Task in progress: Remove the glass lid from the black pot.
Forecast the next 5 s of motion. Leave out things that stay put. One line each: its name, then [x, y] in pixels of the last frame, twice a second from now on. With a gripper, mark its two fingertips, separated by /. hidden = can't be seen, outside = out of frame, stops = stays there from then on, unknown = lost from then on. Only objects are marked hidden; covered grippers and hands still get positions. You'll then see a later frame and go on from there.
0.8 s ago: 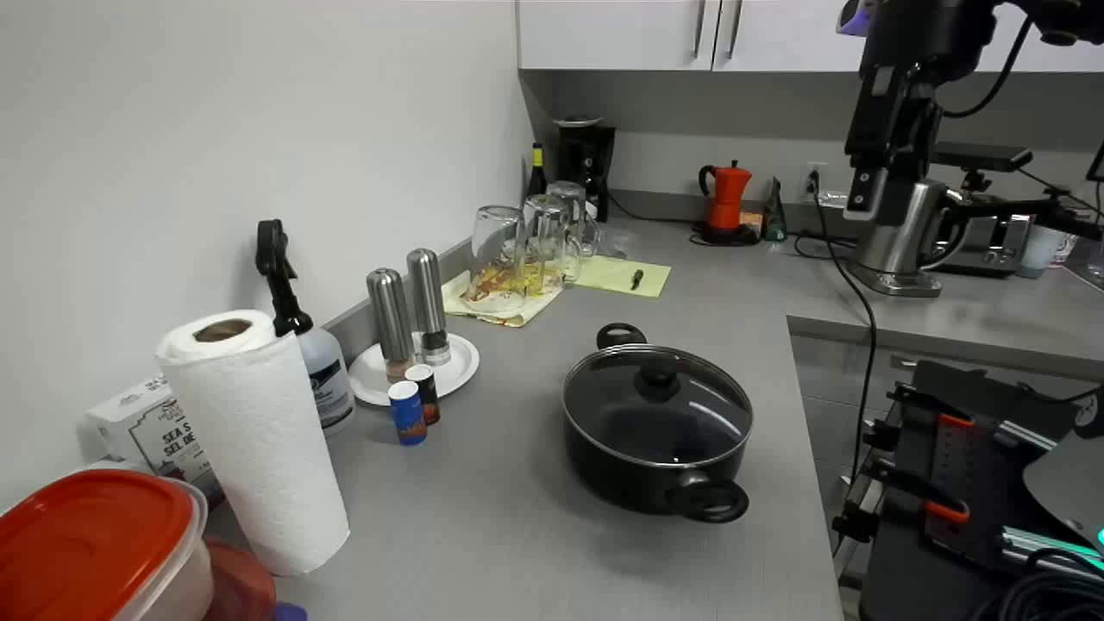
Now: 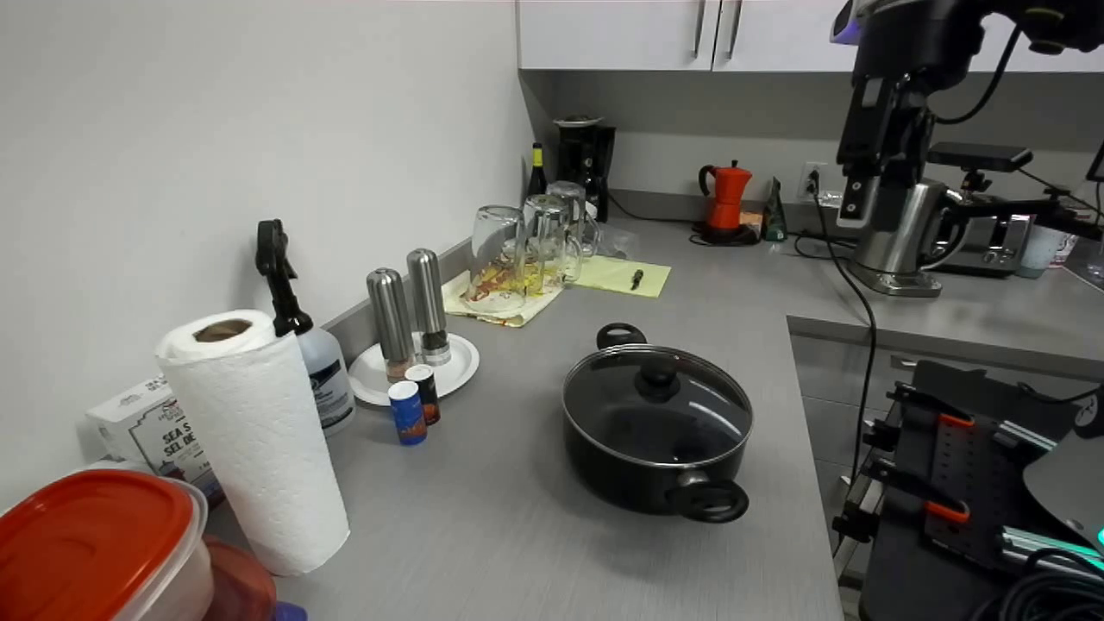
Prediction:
glass lid with black knob: [657, 404] [657, 404] [657, 404] [657, 404] [657, 404] [657, 404] [657, 404] [656, 393] [661, 362] [689, 329] [717, 295]
gripper: [878, 231]/[846, 229] [829, 268]/[793, 277] [760, 293]/[721, 312] [704, 319]/[662, 343] [684, 339]/[642, 365] [679, 350]/[637, 376] [668, 364]/[646, 378] [668, 361]/[645, 375] [671, 317]/[647, 329] [696, 273]/[671, 279] [733, 248]/[707, 250]

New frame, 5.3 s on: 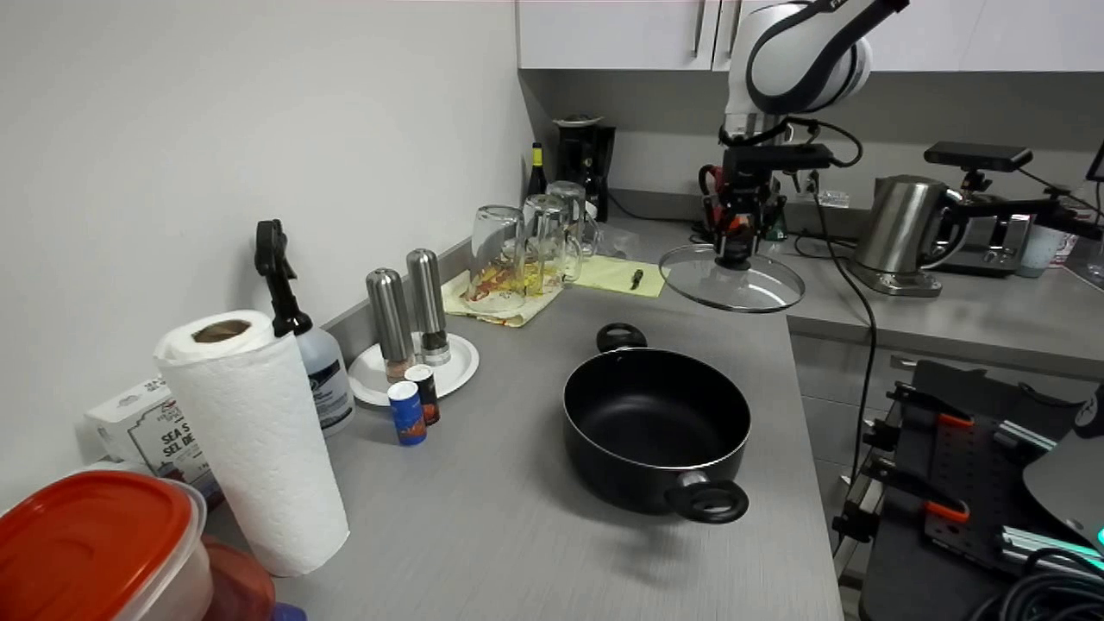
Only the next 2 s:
glass lid with black knob: [731, 278] [727, 318] [713, 350] [708, 355] [705, 357]
gripper: [748, 254]/[722, 255] [743, 297]/[718, 298] [728, 330]/[704, 328] [720, 336]/[695, 333] [725, 332]/[686, 327]

